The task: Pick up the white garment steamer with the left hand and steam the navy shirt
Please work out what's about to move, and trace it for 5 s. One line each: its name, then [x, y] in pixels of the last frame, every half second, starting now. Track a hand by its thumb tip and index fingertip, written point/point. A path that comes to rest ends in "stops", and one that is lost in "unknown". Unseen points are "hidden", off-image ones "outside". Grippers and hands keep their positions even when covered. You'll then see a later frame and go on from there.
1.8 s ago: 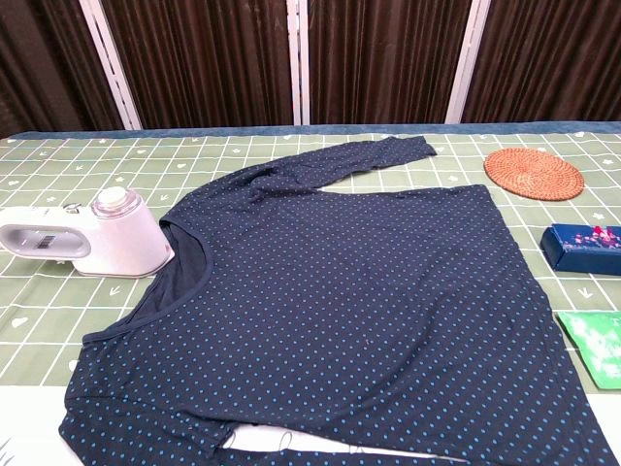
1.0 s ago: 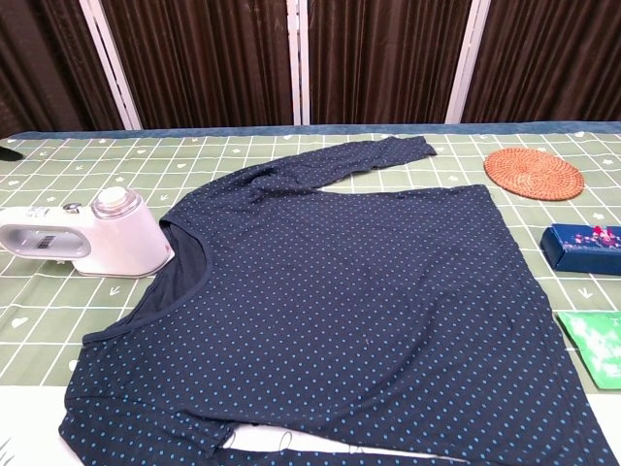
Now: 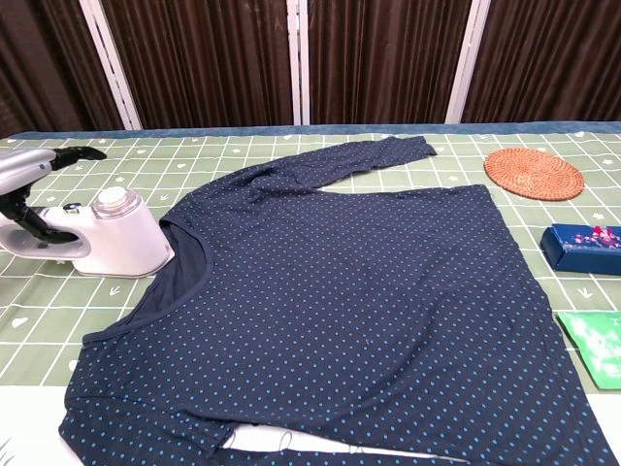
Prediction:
white garment steamer: [95, 236] [98, 231] [117, 219] [197, 196] [267, 230] [279, 256] [296, 290] [300, 316] [279, 301] [265, 293] [277, 308]
left robot hand: [79, 238]/[107, 156] [82, 233]/[99, 179] [100, 222]/[108, 189] [178, 200]/[187, 163] [247, 227]/[259, 198] [258, 251]/[269, 222] [268, 280]/[284, 250] [270, 304]/[289, 274] [251, 291]/[269, 261] [237, 283]/[256, 254] [246, 296]/[267, 268]

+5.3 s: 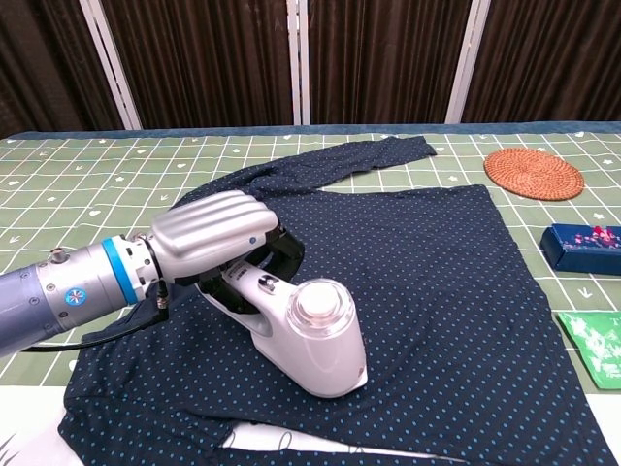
white garment steamer: [293, 325] [270, 316] [244, 299] [251, 314] [267, 340] [242, 333] [207, 312] [226, 332] [236, 344] [221, 332] [166, 274]
left robot hand: [259, 311]/[284, 282] [240, 303]/[262, 274] [214, 291]/[234, 263] [218, 302]/[241, 275] [230, 326]/[257, 296] [207, 319]/[233, 290] [175, 305]/[197, 275] [190, 320]/[215, 292] [198, 331]/[225, 302] [187, 321]/[211, 291] [143, 269]/[159, 237]

